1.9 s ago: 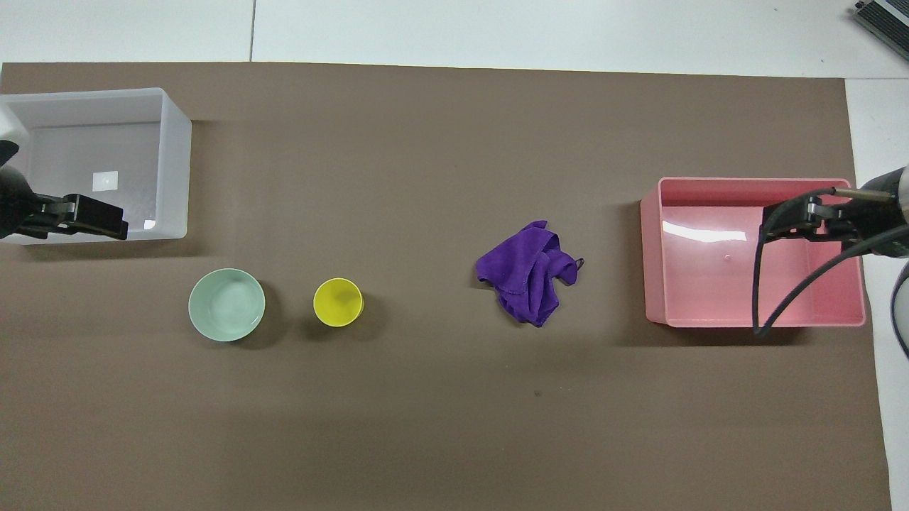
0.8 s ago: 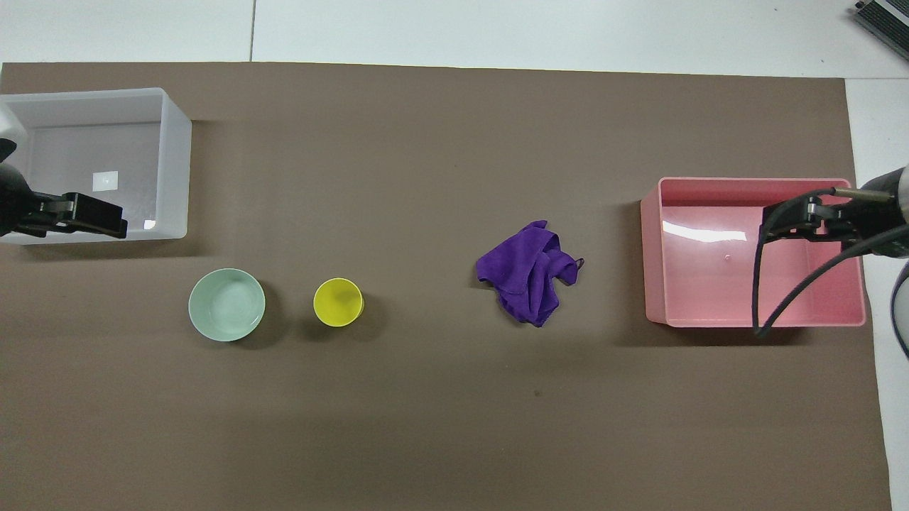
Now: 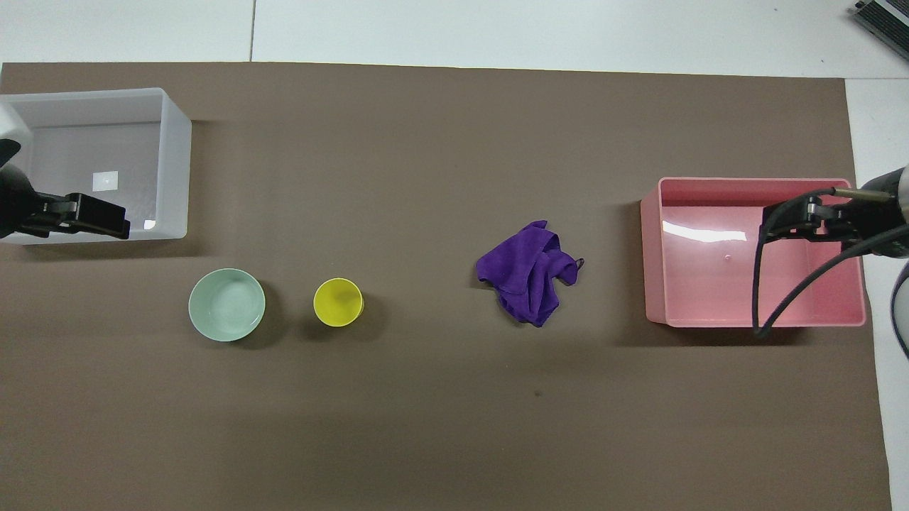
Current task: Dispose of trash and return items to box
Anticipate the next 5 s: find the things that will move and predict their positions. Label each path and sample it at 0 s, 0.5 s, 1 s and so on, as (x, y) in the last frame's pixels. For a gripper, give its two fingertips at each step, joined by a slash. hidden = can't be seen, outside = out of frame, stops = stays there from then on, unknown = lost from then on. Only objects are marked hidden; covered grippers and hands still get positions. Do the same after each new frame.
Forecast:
mint green bowl: (227, 305) (227, 305) (227, 305) (227, 305) (227, 305) (233, 310) (211, 288) (130, 228) (91, 188) (111, 179) (122, 176)
robot's left gripper: (120, 228)/(46, 228) (127, 232)/(54, 232) (163, 265)/(99, 265) (188, 291)/(130, 291) (229, 314)/(177, 313) (221, 316)/(202, 316) (189, 298)/(188, 298) (95, 228)/(93, 228) (72, 172)/(70, 172) (95, 184)/(80, 183) (87, 178)/(32, 174)
robot's right gripper: (841, 249)/(763, 236) (841, 249)/(763, 236) (844, 249)/(766, 235) (818, 233)/(743, 222) (676, 222)/(616, 213) (590, 249)/(537, 237) (556, 262)/(507, 251) (558, 267)/(510, 257) (553, 268)/(510, 259) (533, 265)/(528, 264) (566, 249)/(563, 248)

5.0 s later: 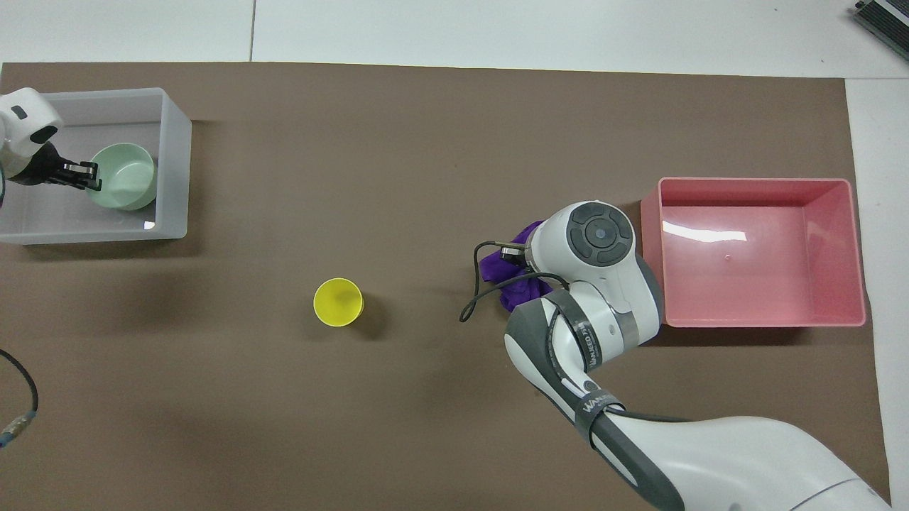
yellow cup: (338, 302) (338, 302) (338, 302) (338, 302) (314, 279) (288, 256) (175, 209) (99, 171) (115, 173) stops
purple cloth: (528, 268) (604, 249) (732, 234) (799, 242) (783, 245) (761, 246) (754, 247) stops
robot's left gripper: (85, 179)/(29, 174) (161, 231)/(111, 221) (309, 300)/(257, 288) (337, 309)/(292, 300) (321, 298)/(318, 298) (238, 237)/(236, 237) (86, 188)/(83, 188) (93, 159)/(91, 158) (95, 172)/(91, 170) (102, 177)/(57, 166) (72, 215)/outside
robot's right gripper: (560, 251)/(557, 250) (658, 230)/(655, 229) (770, 220)/(767, 219) (827, 235)/(823, 234) (809, 240)/(806, 239) (777, 239)/(772, 237) (818, 233)/(769, 219) (860, 220)/(789, 198) (835, 222)/(758, 202) (832, 228)/(755, 208) (820, 227)/(743, 209)

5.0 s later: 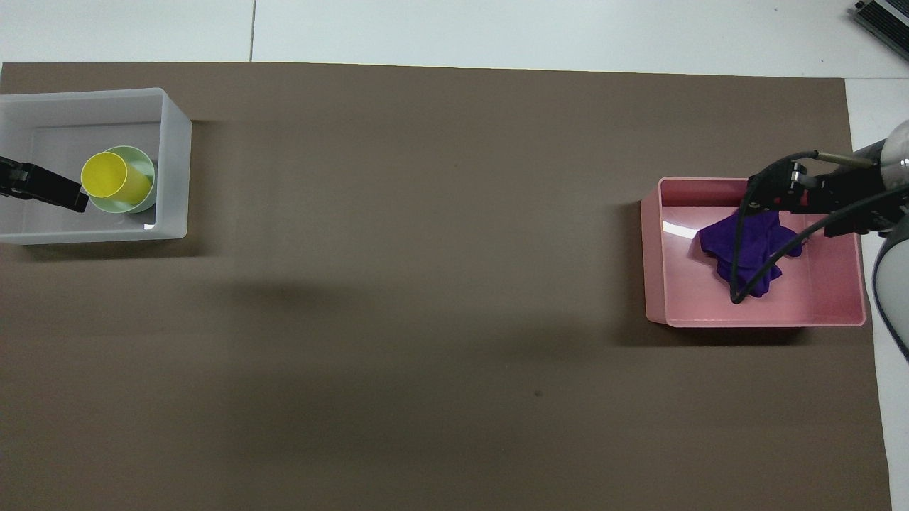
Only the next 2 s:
robot's left gripper: (72, 218)/outside (101, 245)/(30, 228) (102, 256)/(30, 240) stops

